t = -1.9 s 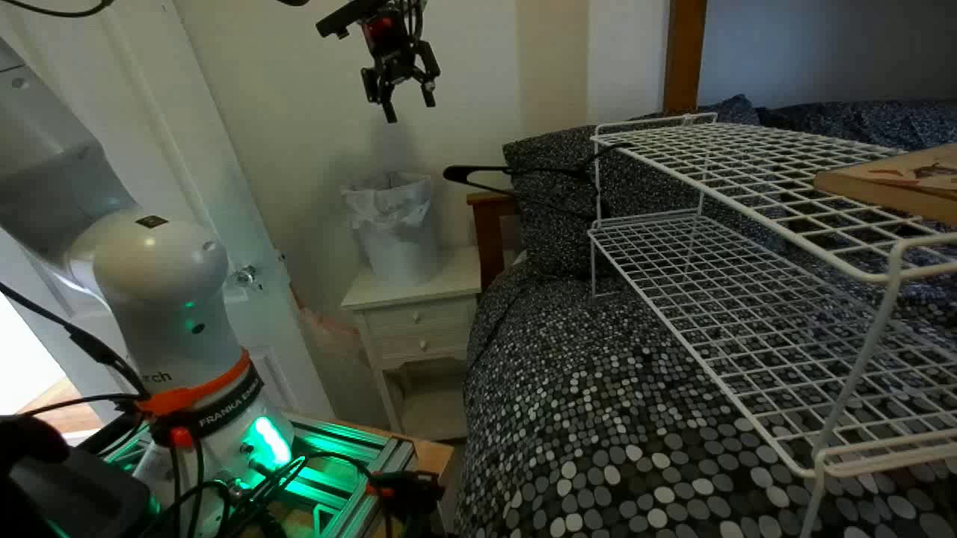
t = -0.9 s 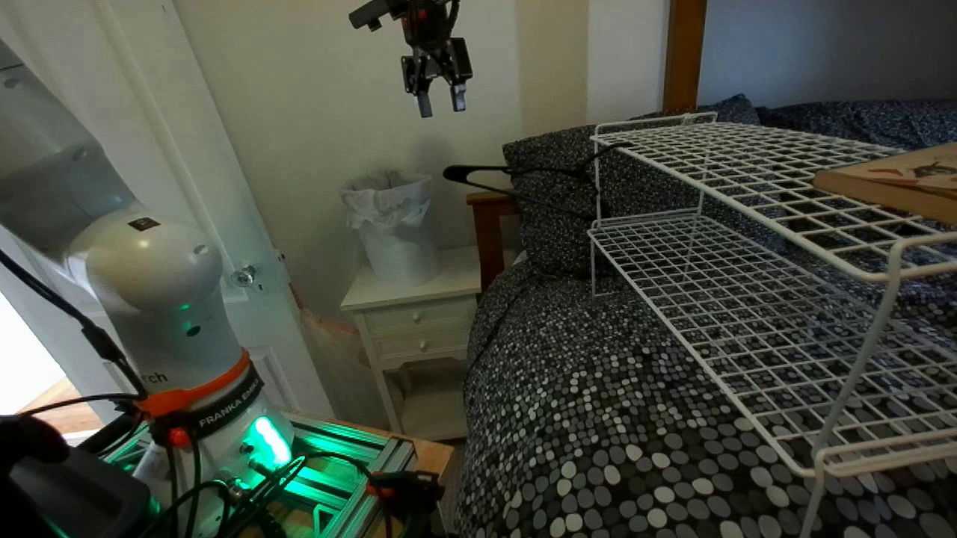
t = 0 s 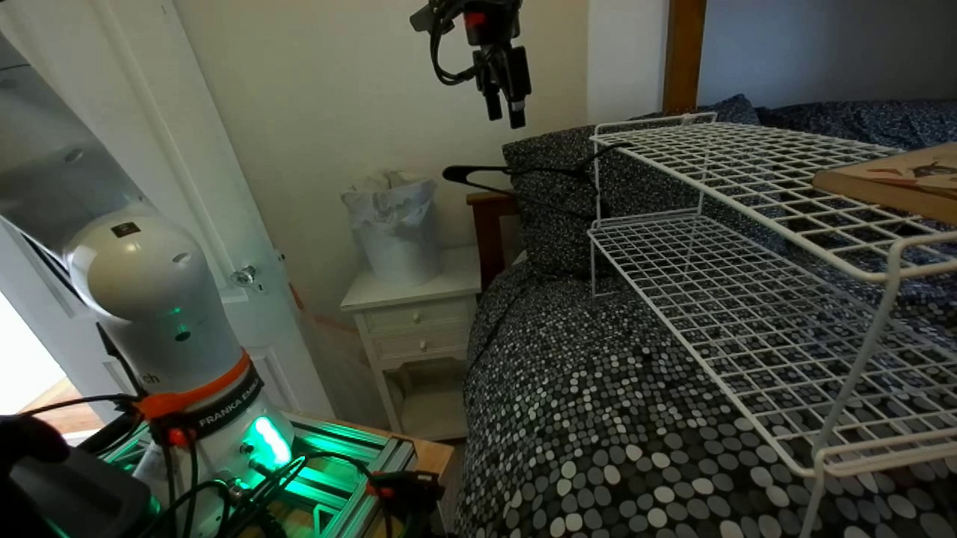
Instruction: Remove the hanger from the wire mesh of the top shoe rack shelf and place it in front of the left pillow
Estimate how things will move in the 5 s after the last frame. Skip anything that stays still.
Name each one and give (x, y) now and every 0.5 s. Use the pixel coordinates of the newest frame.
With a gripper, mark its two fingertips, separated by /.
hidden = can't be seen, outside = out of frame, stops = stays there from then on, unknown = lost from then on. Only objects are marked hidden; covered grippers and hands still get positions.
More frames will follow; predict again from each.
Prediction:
gripper: (519, 127)/(498, 121) (527, 139)/(507, 132) (546, 164)/(532, 157) (557, 175)/(548, 169) (560, 182)/(555, 178) (554, 177)/(552, 176) (555, 177)/(554, 175) (561, 181)/(559, 179) (551, 184)/(549, 182) (543, 186)/(541, 184) (550, 172)/(547, 170)

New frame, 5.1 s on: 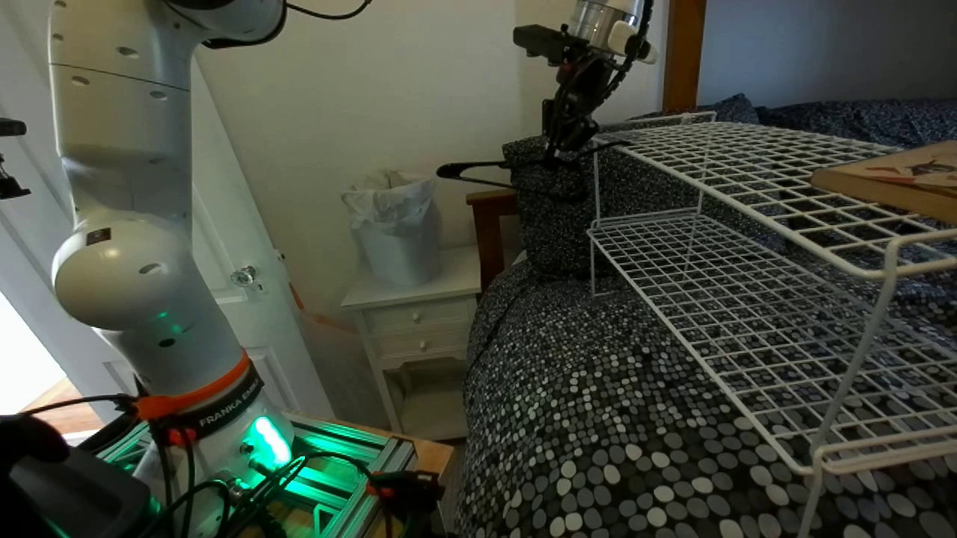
black clothes hanger: (531, 173) (534, 166) (521, 164) (508, 162) (496, 160) (495, 164) (493, 190) (492, 201) (483, 195) (498, 202) (527, 205)
gripper: (551, 171)/(548, 169) (555, 167)/(553, 166) (548, 152)/(546, 151) (540, 143)/(538, 143) (517, 145)/(515, 146) (505, 143)/(503, 145) (496, 164)/(495, 166) (492, 176)/(491, 178) (480, 173)/(480, 176) (488, 178)/(488, 180) (521, 183)/(521, 185)

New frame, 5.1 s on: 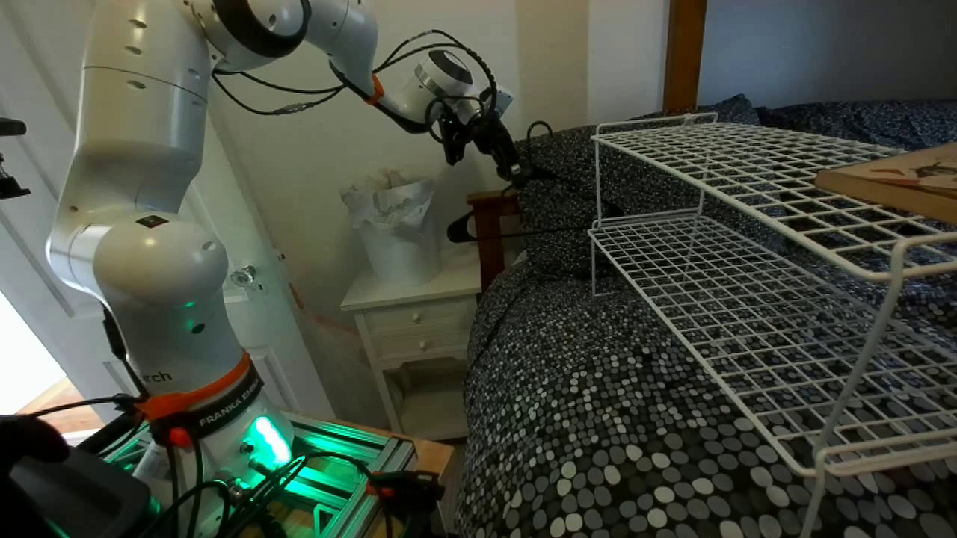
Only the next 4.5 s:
black clothes hanger: (531, 205) (557, 208) (568, 220) (570, 221) (576, 229) (587, 244) (592, 254) (592, 262) stops
gripper: (524, 182)/(524, 185) (552, 186)/(552, 188) (561, 196)/(561, 198) (563, 196)/(562, 198) (570, 207)/(570, 209) (582, 220)/(582, 221) (592, 225)/(592, 228) (574, 202)/(570, 211) (549, 164)/(535, 176) (546, 139)/(522, 150)

